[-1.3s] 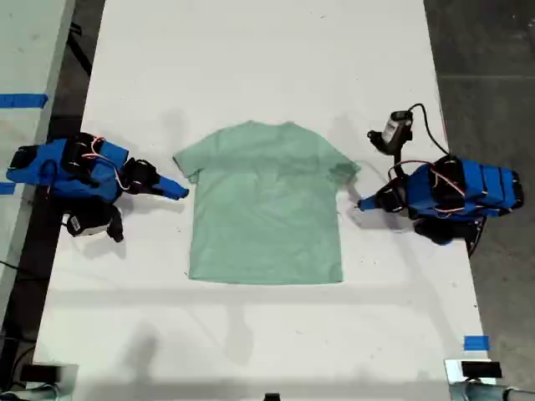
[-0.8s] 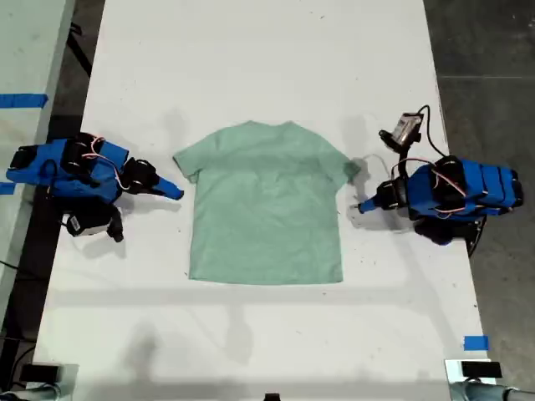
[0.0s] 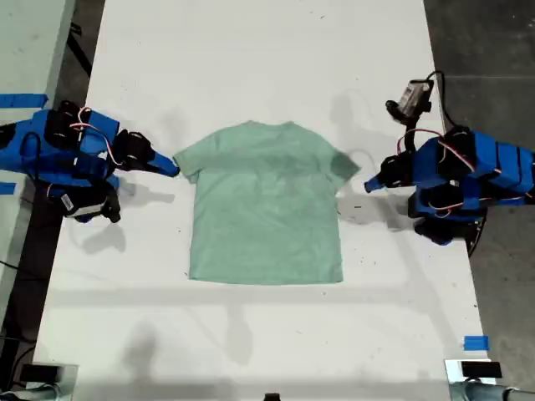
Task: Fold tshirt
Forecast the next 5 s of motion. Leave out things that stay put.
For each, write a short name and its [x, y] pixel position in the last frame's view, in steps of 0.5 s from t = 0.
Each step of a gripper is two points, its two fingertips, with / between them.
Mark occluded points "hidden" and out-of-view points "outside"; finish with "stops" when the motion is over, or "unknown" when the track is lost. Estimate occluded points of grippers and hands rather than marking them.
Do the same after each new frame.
robot's left gripper: [176, 175]/[176, 175] [171, 143]/[171, 143] [172, 142]/[172, 142] [173, 144]/[173, 144] [174, 148]/[174, 148] [175, 148]/[175, 148] [175, 147]/[175, 147] [175, 148]/[175, 148] [177, 148]/[182, 148] [177, 147]/[192, 146] [183, 141]/[206, 143]
robot's right gripper: [367, 187]/[367, 187] [376, 158]/[376, 158] [372, 154]/[352, 162] [367, 161]/[347, 168] [359, 168]/[344, 174] [362, 157]/[362, 157] [332, 147]/[331, 147] [292, 170]/[281, 176] [300, 146]/[284, 155] [351, 143]/[331, 153] [373, 156]/[352, 165]

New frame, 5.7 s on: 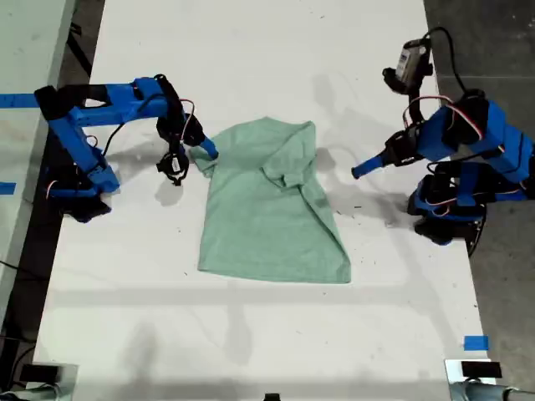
green t-shirt: [268, 204] [257, 200] [247, 193] [252, 195] stops
robot's left gripper: [186, 154]/[208, 157] [186, 155]/[187, 155] [183, 139]/[183, 139] [234, 144]/[235, 144] [247, 153]/[264, 157] [214, 159]/[235, 163] [193, 195]/[214, 198] [195, 201]/[215, 204] stops
robot's right gripper: [379, 162]/[359, 171] [381, 163]/[362, 171] [380, 165]/[362, 172] [380, 166]/[362, 174] [380, 168]/[362, 175] [357, 185]/[342, 194] [339, 211]/[322, 221] [326, 220]/[311, 229] [322, 222]/[321, 223] [323, 217]/[323, 217] [325, 210]/[311, 219]

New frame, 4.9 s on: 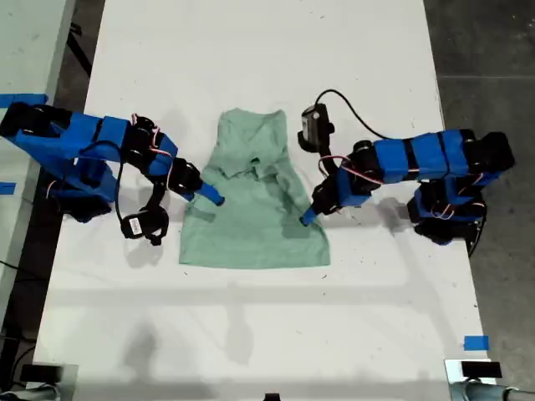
robot's left gripper: [194, 199]/[215, 203] [194, 199]/[215, 203] [195, 200]/[215, 204] [195, 201]/[216, 204] [195, 201]/[216, 205] [195, 202]/[215, 206] [195, 202]/[215, 206] [188, 203]/[209, 207] [182, 213]/[203, 218] [182, 217]/[202, 218] [185, 217]/[197, 216]
robot's right gripper: [322, 209]/[309, 218] [328, 212]/[312, 221] [332, 223]/[317, 232] [328, 225]/[328, 225] [329, 221]/[328, 222] [302, 223]/[302, 223] [275, 217]/[257, 225] [293, 199]/[272, 209] [311, 190]/[290, 201] [316, 192]/[294, 205] [318, 197]/[296, 210]

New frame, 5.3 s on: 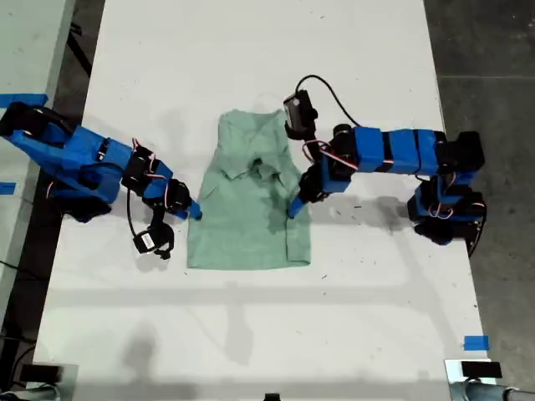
green t-shirt: [250, 194] [250, 194] [241, 197] [242, 199] [243, 199] [244, 199] [246, 199] [246, 199] [246, 199] [247, 200] [246, 210]
robot's left gripper: [188, 218]/[196, 217] [193, 229]/[198, 228] [183, 226]/[183, 226] [202, 229]/[202, 229] [229, 232]/[234, 233] [197, 226]/[216, 228] [182, 251]/[199, 252] [195, 261]/[210, 263] [199, 265]/[213, 267] [209, 272]/[210, 272] [206, 292]/[207, 292]
robot's right gripper: [319, 197]/[297, 210] [316, 198]/[295, 211] [317, 203]/[295, 216] [317, 204]/[296, 217] [320, 208]/[298, 220] [326, 210]/[304, 222] [317, 231]/[293, 243] [310, 244]/[286, 256] [301, 249]/[278, 260] [290, 256]/[288, 257] [294, 277]/[293, 278]

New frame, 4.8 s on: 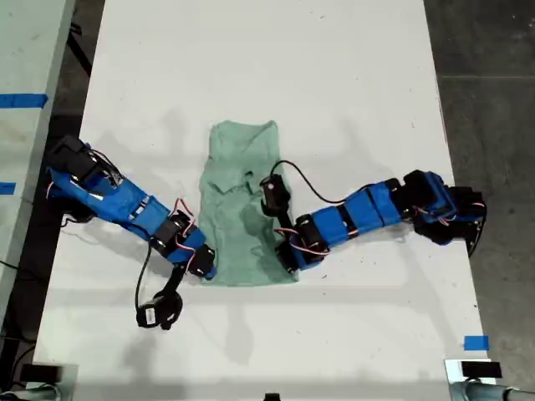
green t-shirt: [247, 206] [246, 216] [249, 186] [247, 181] [247, 181] [247, 181] [247, 181] [247, 181] [248, 180] stops
robot's left gripper: [209, 277]/[209, 277] [206, 274]/[206, 274] [223, 179]/[224, 179] [209, 140]/[226, 140] [162, 81]/[182, 72] [178, 172]/[178, 172] [180, 197]/[180, 197] [180, 196]/[180, 196] [180, 196]/[180, 196] [181, 196]/[182, 195] [181, 197]/[185, 194]
robot's right gripper: [291, 266]/[290, 266] [285, 253]/[284, 254] [275, 179]/[274, 180] [291, 148]/[276, 152] [367, 108]/[339, 110] [374, 176]/[371, 176] [330, 188]/[330, 188] [249, 198]/[249, 198] [264, 136]/[264, 136] [316, 93]/[315, 93] [366, 177]/[366, 177]

